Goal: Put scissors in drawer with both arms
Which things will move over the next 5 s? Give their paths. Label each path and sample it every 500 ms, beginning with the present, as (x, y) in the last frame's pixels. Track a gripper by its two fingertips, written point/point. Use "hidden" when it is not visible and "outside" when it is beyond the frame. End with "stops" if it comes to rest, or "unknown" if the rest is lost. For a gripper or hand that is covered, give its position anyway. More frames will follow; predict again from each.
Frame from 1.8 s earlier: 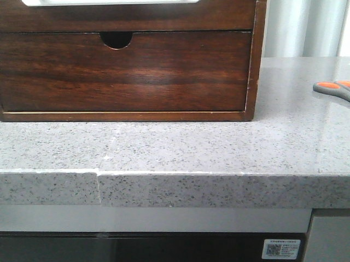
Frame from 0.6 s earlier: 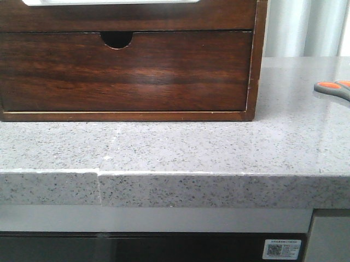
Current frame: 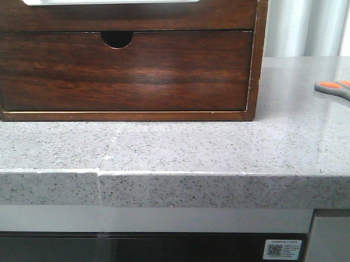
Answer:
wooden drawer with white handle: (128, 16) (128, 16) (128, 16) (128, 16) (128, 16) (128, 16) (128, 16) (130, 16) (133, 17) (137, 20) (143, 23)
left gripper: outside outside outside outside outside outside (70, 2)/(70, 0) (63, 2)/(63, 0) (50, 2)/(50, 0) (21, 5)/(21, 0) (7, 7)/(7, 0)

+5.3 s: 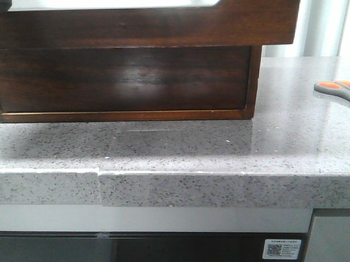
right gripper: outside outside outside outside (346, 68)/(349, 66) (340, 102)/(349, 98) (345, 108)/(349, 104) (348, 107)/(349, 104) (349, 102)/(349, 99) (349, 87)/(349, 84) (349, 81)/(349, 79)

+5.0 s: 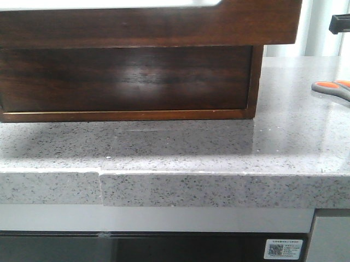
right gripper: (349, 81)/(349, 79) (349, 94)/(349, 91) (349, 104)/(349, 101) (349, 102)/(349, 100) outside outside outside outside outside outside outside

